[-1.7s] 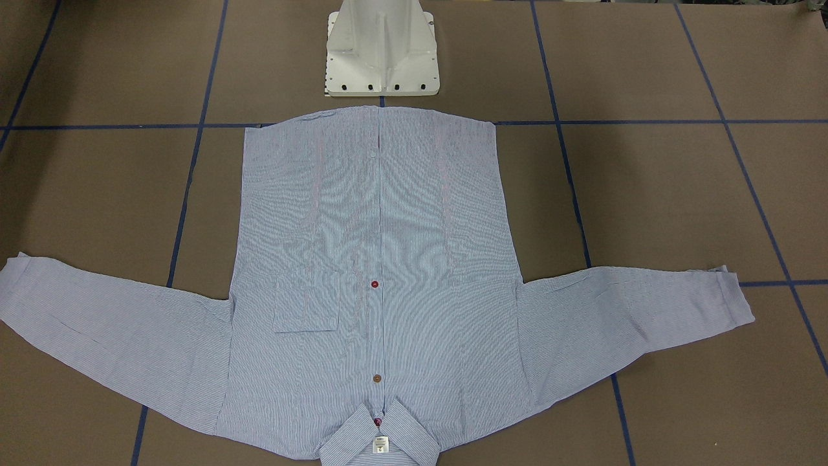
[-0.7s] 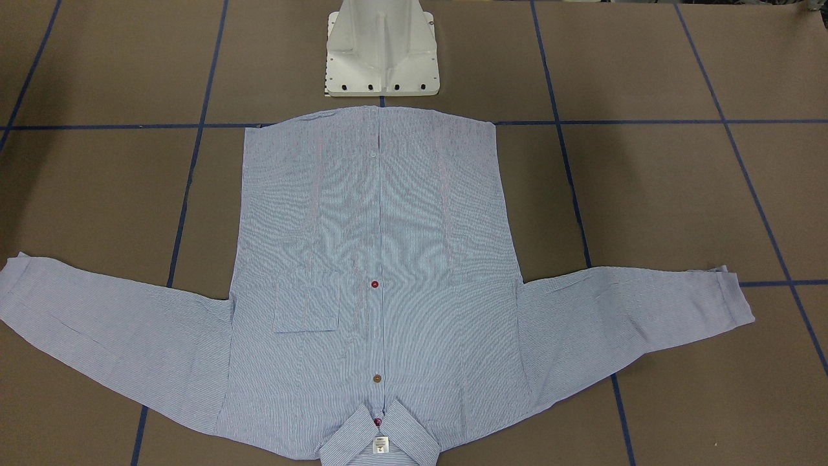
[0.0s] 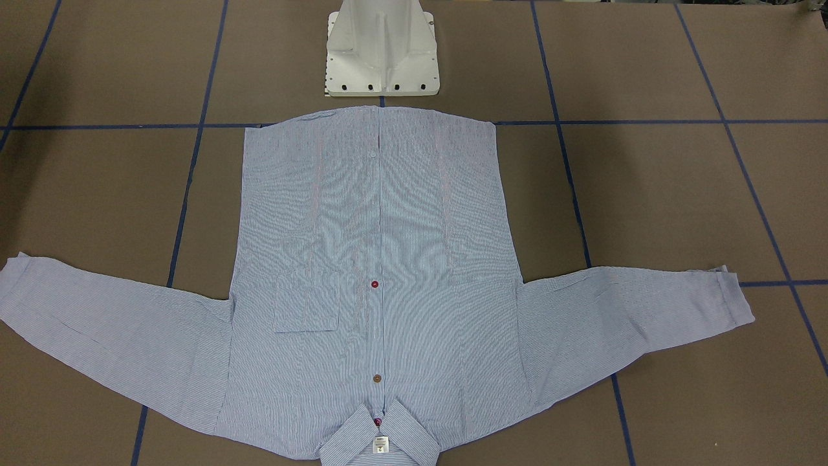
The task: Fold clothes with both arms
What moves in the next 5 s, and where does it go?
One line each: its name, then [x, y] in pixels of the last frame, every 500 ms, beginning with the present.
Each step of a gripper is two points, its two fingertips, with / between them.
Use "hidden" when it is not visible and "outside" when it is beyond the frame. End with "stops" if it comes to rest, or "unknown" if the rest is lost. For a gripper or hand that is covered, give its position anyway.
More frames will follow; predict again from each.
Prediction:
robot's right gripper: outside outside outside outside [5, 260]/outside [14, 270]/outside [23, 269]/[3, 251] [24, 269]/[6, 253] [24, 268]/[14, 260] [30, 267]/[30, 267] [81, 282]/[81, 282]

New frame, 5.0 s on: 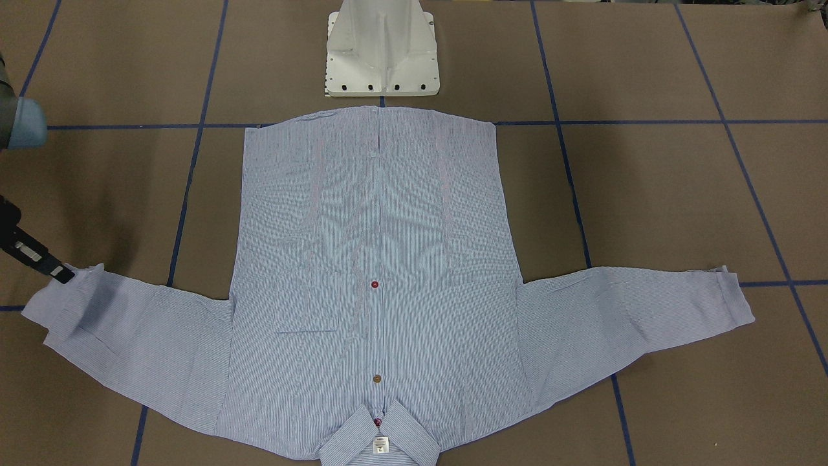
light blue striped shirt: [371, 295] [384, 294] [396, 293] [405, 292] stops
robot's left gripper: outside outside outside outside outside outside outside/[804, 173] [796, 232]/[748, 216] [776, 272]/[735, 264] [763, 280]/[728, 275] [748, 278]/[720, 274]
robot's right gripper: [72, 280]/[72, 280] [205, 283]/[205, 283] [325, 278]/[324, 278] [397, 270]/[396, 269] [423, 259]/[423, 259] [434, 266]/[433, 266] [451, 277]/[437, 272] [462, 274]/[424, 259] [421, 267]/[384, 251] [409, 266]/[373, 250] [403, 268]/[367, 252]

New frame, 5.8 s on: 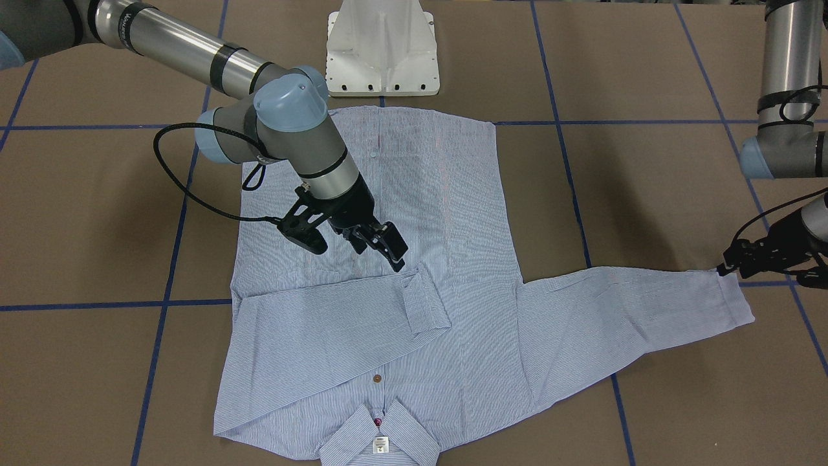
light blue striped shirt: [410, 290] [410, 289] [410, 289] [404, 288] [393, 287] [381, 286] [377, 284] stops
robot's left gripper: [740, 275]/[719, 272] [734, 274]/[717, 272] [718, 270]/[717, 270] [682, 252]/[682, 252] [537, 247]/[537, 247] [390, 233]/[390, 233] [334, 244]/[334, 244] [315, 232]/[314, 232] [316, 209]/[280, 214] [366, 170]/[329, 167] [421, 180]/[386, 174]
robot's right gripper: [400, 269]/[365, 253] [400, 269]/[365, 253] [400, 269]/[365, 253] [372, 272]/[338, 254] [274, 275]/[244, 257] [214, 278]/[184, 260] [198, 279]/[168, 261] [189, 276]/[159, 257] [181, 260]/[152, 242] [235, 228]/[208, 212] [257, 177]/[231, 165]

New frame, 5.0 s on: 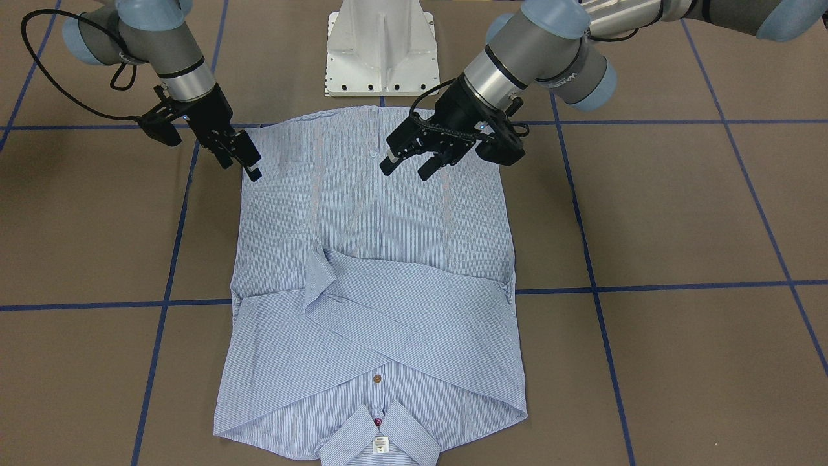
robot's left gripper: [417, 178]/[383, 173] [447, 202]/[412, 198] [463, 217]/[429, 215] [467, 223]/[433, 223] [467, 224]/[433, 224] [468, 223]/[434, 223] [462, 186]/[429, 189] [487, 149]/[456, 153] [496, 127]/[467, 133] [491, 120]/[467, 125] [491, 122]/[470, 127]
robot's right gripper: [256, 181]/[230, 169] [259, 150]/[235, 134] [262, 143]/[239, 126] [261, 141]/[240, 124] [259, 140]/[244, 128] [250, 133]/[250, 133] [245, 129]/[245, 129] stops

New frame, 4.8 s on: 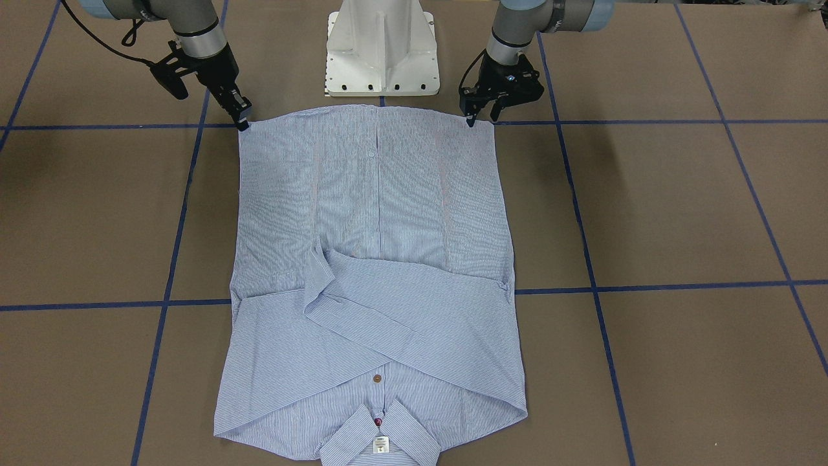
light blue striped shirt: [374, 282] [374, 282] [374, 278] [374, 274] [374, 271] [374, 274] [374, 286] [374, 308] [375, 324] [376, 337] [376, 343]
robot's left gripper: [491, 121]/[468, 126] [494, 124]/[475, 129] [489, 127]/[484, 128] [491, 121]/[490, 121] [491, 97]/[491, 97] [491, 121]/[490, 121] [515, 179]/[515, 179] [539, 208]/[538, 209] [544, 263]/[543, 263] [552, 311]/[552, 311] [551, 349]/[550, 349]
robot's right gripper: [244, 130]/[244, 130] [244, 130]/[244, 130] [245, 130]/[244, 130] [245, 129]/[244, 128] [233, 115]/[233, 114] [224, 128]/[224, 128] [219, 165]/[219, 165] [192, 207]/[192, 206] [193, 257]/[193, 256] [195, 319]/[195, 319] [202, 351]/[202, 351]

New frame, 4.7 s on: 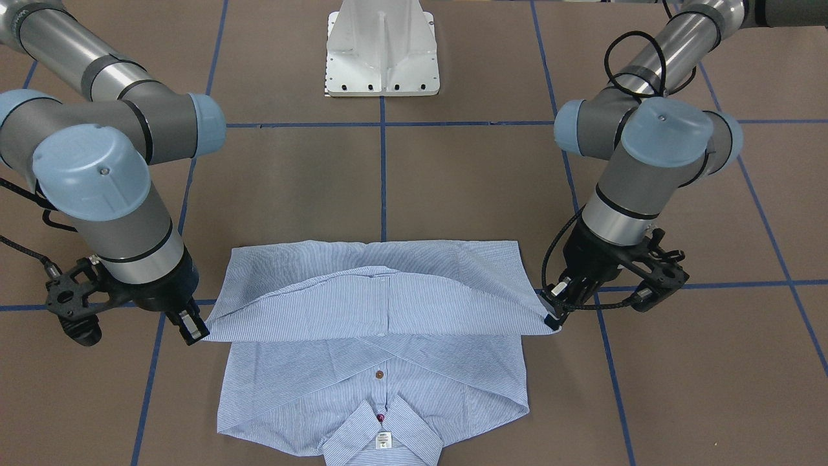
robot's left gripper: [553, 325]/[552, 325] [551, 362]/[550, 362] [545, 375]/[544, 375] [538, 376]/[537, 377] [541, 385]/[541, 386] [552, 383]/[539, 392] [576, 383]/[552, 396] [588, 364]/[565, 374] [596, 354]/[572, 362] [598, 352]/[575, 360] [602, 351]/[579, 359]
robot's right gripper: [198, 333]/[197, 332] [203, 361]/[203, 360] [201, 376]/[200, 375] [208, 379]/[207, 378] [208, 386]/[208, 385] [222, 404]/[210, 385] [229, 402]/[202, 361] [219, 321]/[195, 288] [229, 251]/[208, 225] [244, 258]/[227, 233] [248, 267]/[237, 249]

